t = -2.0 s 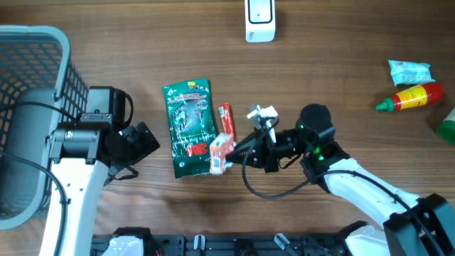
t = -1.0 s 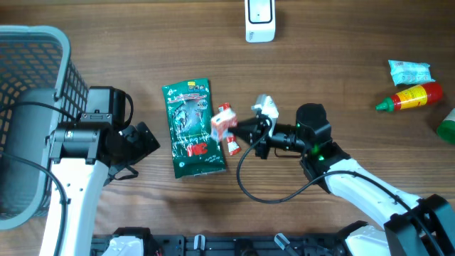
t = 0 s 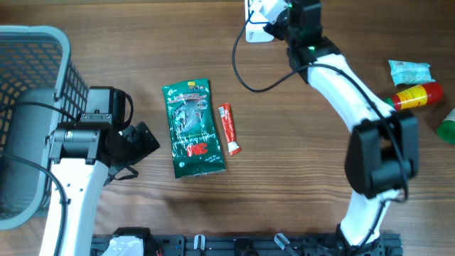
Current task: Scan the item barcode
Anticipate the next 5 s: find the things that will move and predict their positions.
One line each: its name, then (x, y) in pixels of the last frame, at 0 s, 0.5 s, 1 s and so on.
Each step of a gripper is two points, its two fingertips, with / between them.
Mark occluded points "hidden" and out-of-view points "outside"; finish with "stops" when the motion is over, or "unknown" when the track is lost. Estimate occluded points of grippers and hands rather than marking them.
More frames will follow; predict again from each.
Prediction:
small red and white packet: hidden (262, 1) hidden hidden hidden (451, 81) stops
red stick sachet: (229, 129) (229, 129) (229, 129) (229, 129) (229, 129) (229, 129) (229, 129) (233, 128) (244, 123) (250, 127) (250, 41)
robot's right gripper: outside (268, 6)/(268, 6) (411, 2)/(411, 2) outside (372, 27)/(398, 45) (230, 134)/(249, 134) (226, 142)/(241, 141) (235, 145)/(236, 145) (254, 143)/(255, 143) (263, 147)/(264, 146) (263, 63)/(264, 62)

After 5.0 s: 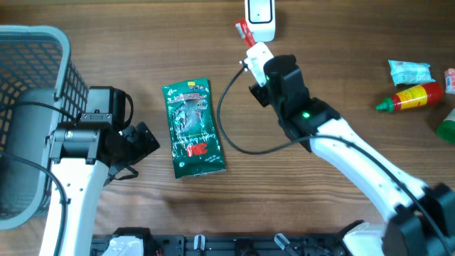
red stick sachet: (250, 41) (269, 16) (307, 9) hidden hidden (448, 102) stops
green 3M glove package: (193, 128) (193, 128) (193, 128) (193, 128) (193, 128) (193, 128) (198, 130) (215, 134) (224, 137) (221, 136) (221, 115)
robot's left gripper: (116, 169)/(150, 145) (116, 169)/(150, 145) (116, 169)/(150, 145) (116, 169)/(150, 145) (116, 169)/(150, 145) (116, 169)/(150, 145) (116, 169)/(150, 145) (116, 169)/(150, 145) (116, 166)/(150, 142) (145, 106)/(172, 85) (178, 76)/(198, 67)
robot's right gripper: (263, 63)/(264, 62) (284, 32)/(284, 32) (293, 15)/(293, 14) (420, 20)/(421, 20) (454, 88)/outside (282, 61)/(308, 73) (189, 125)/(214, 120) (234, 129)/(234, 129) (235, 130)/(235, 130) (227, 126)/(227, 126) (238, 92)/(238, 91)

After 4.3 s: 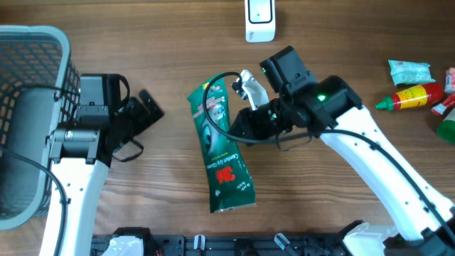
green 3M glove package: (221, 144) (221, 123) (221, 103) (221, 83) (194, 93) (176, 99) (184, 96) (207, 100) (235, 137) (235, 146) (236, 148)
robot's left gripper: (126, 129)/(156, 106) (168, 85)/(190, 70) (190, 64)/(204, 66) (196, 66)/(196, 66) (157, 77)/(157, 77) (141, 87)/(141, 87) (151, 89)/(151, 89) (148, 108)/(154, 71) (129, 148)/(152, 117) (136, 170)/(168, 146) (134, 173)/(167, 149)
robot's right gripper: (229, 136)/(229, 136) (238, 106)/(238, 105) (235, 85)/(235, 85) (236, 86)/(254, 82) (227, 93)/(262, 78) (182, 130)/(207, 94) (189, 111)/(196, 99) (224, 108)/(224, 108) (257, 157)/(257, 157) (258, 169)/(258, 168) (258, 169)/(258, 169)

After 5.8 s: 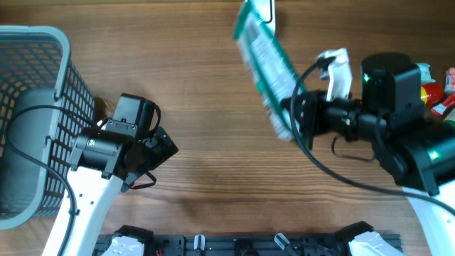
green 3M glove package: (270, 70) (279, 47) (287, 27) hidden (435, 108) hidden hidden (441, 90) stops
robot's left gripper: (134, 173)/(167, 149) (135, 174)/(167, 149) (134, 174)/(167, 149) (135, 174)/(167, 149) (135, 174)/(167, 149) (134, 174)/(167, 149) (134, 174)/(167, 149) (135, 174)/(167, 149) (135, 174)/(167, 149) (135, 174)/(167, 149) (132, 108)/(168, 96)
robot's right gripper: (284, 102)/(285, 102) (285, 33)/(285, 33) (295, 39)/(295, 39) (441, 56)/(441, 56) (422, 83)/(451, 107) (365, 74)/(392, 101) (331, 68)/(366, 73) (328, 131)/(365, 117) (325, 131)/(354, 131) stops

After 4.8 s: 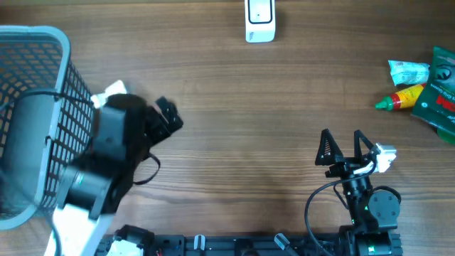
robot's left gripper: (139, 123)/(173, 103) (124, 128)/(158, 122) (122, 137)/(156, 132) stops

